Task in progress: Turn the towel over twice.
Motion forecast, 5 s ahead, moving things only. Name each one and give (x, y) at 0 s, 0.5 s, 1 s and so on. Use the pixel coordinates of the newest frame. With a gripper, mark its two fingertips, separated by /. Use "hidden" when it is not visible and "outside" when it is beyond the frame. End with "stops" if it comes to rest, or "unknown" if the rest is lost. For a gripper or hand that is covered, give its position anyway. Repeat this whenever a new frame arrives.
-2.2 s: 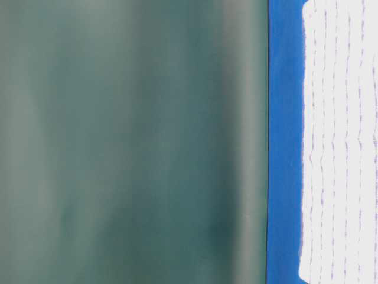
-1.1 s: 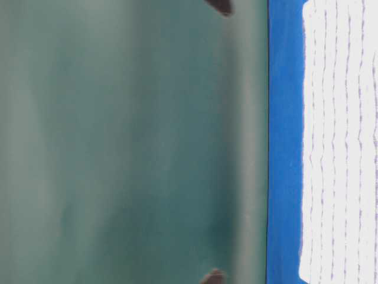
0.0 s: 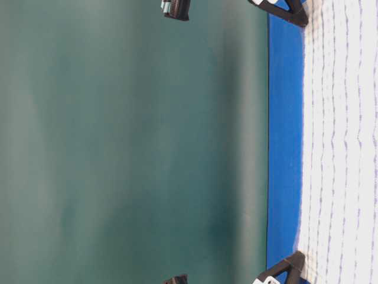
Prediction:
white towel with blue stripes: (345, 142) (328, 141) (256, 140) (202, 137) (219, 136) (281, 140) (334, 138) (345, 141) stops
left gripper: (300, 252)/(304, 256) (265, 250)/(268, 253) (165, 237)/(169, 240) (113, 240)/(116, 243) (127, 250)/(131, 253) (184, 273)/(188, 277) outside outside outside outside outside
right gripper: (304, 27)/(308, 23) (263, 31)/(267, 28) (171, 43)/(174, 40) (106, 37)/(109, 34) (109, 17)/(113, 14) outside outside outside outside outside outside

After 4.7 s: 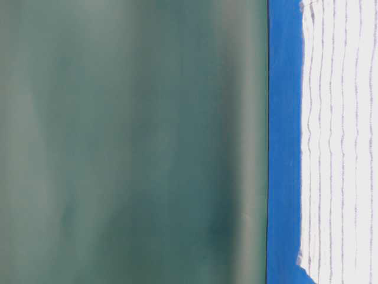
white towel with blue stripes: (345, 141) (345, 141) (345, 141) (345, 141) (345, 141) (344, 141) (331, 141) (267, 140) (228, 138) (205, 137) (254, 137)
left gripper: outside outside (182, 261)/(195, 273) (266, 242)/(273, 248) (308, 245)/(314, 251) (305, 237)/(311, 242) (274, 238)/(278, 241) (189, 231)/(192, 234) (151, 234)/(154, 237) (135, 242)/(139, 245) (213, 275)/(218, 276)
right gripper: outside outside (168, 5)/(174, 2) (261, 19)/(268, 14) (313, 20)/(318, 14) (307, 21)/(311, 17) (282, 24)/(286, 19) (195, 36)/(199, 32) (150, 34)/(154, 30) (114, 33)/(118, 28) outside

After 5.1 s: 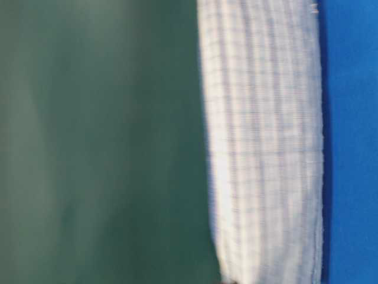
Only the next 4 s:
white towel with blue stripes: (265, 137) (330, 141) (346, 141) stops
left gripper: (232, 283)/(236, 283) outside outside outside outside outside (182, 277)/(187, 282) outside outside

